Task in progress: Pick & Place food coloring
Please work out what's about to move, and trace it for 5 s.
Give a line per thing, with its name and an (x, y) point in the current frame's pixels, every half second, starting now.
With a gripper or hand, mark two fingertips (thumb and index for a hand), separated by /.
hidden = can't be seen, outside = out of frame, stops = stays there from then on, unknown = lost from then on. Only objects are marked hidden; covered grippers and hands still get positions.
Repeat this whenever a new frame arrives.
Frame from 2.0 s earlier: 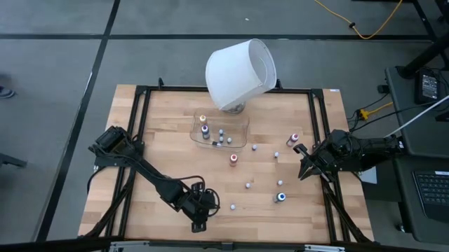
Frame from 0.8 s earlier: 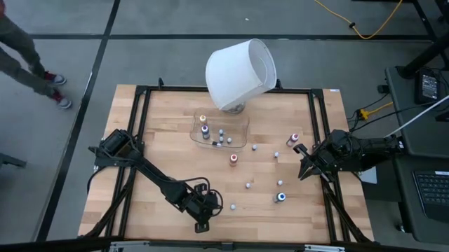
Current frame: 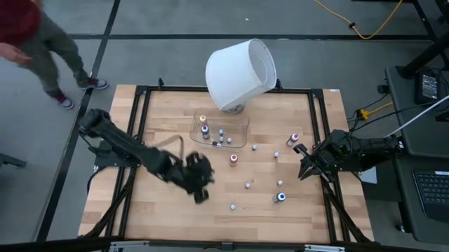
hand on the left: (31, 58)/(28, 64) (72, 70)/(69, 74) (65, 47)/(60, 52) (111, 49)/(107, 55) (173, 50)/(169, 57) (252, 54)/(248, 61) (318, 57)/(310, 61) outside outside outside outside
hand on the right: outside (95, 19)/(103, 20) (72, 11)/(79, 11) outside outside outside outside outside outside outside outside
robot's left gripper: (213, 178)/(214, 181) (212, 138)/(213, 140) (215, 126)/(215, 128) (216, 131)/(216, 133) (220, 134)/(220, 136) (219, 133)/(219, 135) (219, 134)/(219, 136) (219, 134)/(219, 137) (218, 132)/(218, 137) (213, 128)/(213, 133) (213, 130)/(212, 135)

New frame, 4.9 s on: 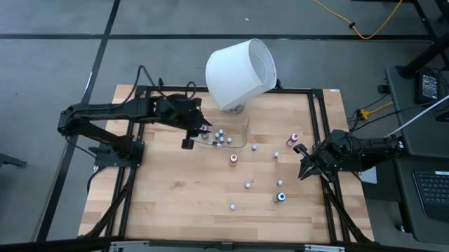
robot's left gripper: (212, 126)/(211, 131) (219, 143)/(218, 149) (234, 151)/(236, 159) (229, 154)/(232, 164) (233, 153)/(237, 162) (233, 154)/(236, 161) (235, 156)/(238, 161) (222, 129)/(225, 134) (215, 120)/(217, 125) stops

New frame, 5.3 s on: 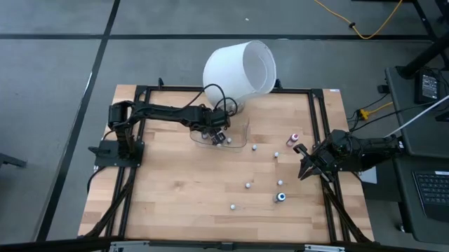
robot's left gripper: (213, 122)/(216, 126) (213, 118)/(216, 124) (212, 113)/(218, 120) (182, 116)/(190, 122) (190, 130)/(192, 133) (185, 132)/(185, 132) (178, 138)/(178, 138) stops
robot's right gripper: (301, 180)/(299, 178) (301, 180)/(299, 178) (300, 180)/(299, 178) (301, 180)/(299, 178) (301, 180)/(299, 178) (301, 180)/(299, 178) (301, 180)/(299, 178) (300, 180)/(299, 178) (283, 147)/(282, 145) (284, 141)/(284, 139) (287, 127)/(288, 125)

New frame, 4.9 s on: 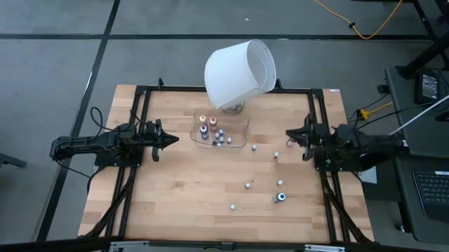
robot's right gripper: (285, 133)/(286, 131) (268, 135)/(269, 128) (256, 147)/(261, 135) (252, 152)/(257, 141) (252, 150)/(256, 143) (253, 150)/(255, 147) (247, 146)/(248, 143) (245, 133)/(246, 130) (237, 136)/(237, 133) (232, 142)/(233, 139) (233, 143)/(233, 141)

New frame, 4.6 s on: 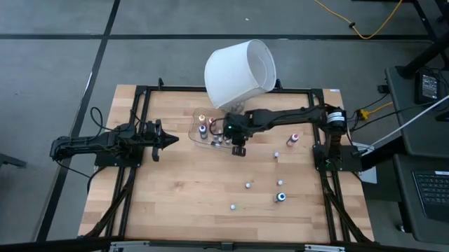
robot's right gripper: (233, 143)/(233, 140) (233, 143)/(233, 140) (233, 141)/(233, 138) (233, 142)/(233, 139) (233, 145)/(233, 142) (233, 145)/(233, 141) (233, 144)/(234, 140) (244, 146)/(245, 141) (273, 150)/(275, 146) (275, 161)/(279, 152) (275, 154)/(279, 146)

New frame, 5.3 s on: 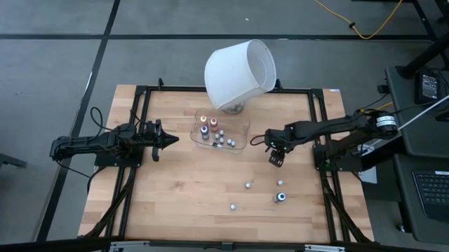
robot's right gripper: (274, 156)/(278, 148) (275, 157)/(278, 150) (276, 155)/(277, 152) (267, 152)/(268, 150) (254, 142)/(255, 139) (233, 133)/(233, 131) (227, 132)/(227, 130) (226, 135)/(226, 132) (226, 137)/(227, 135) stops

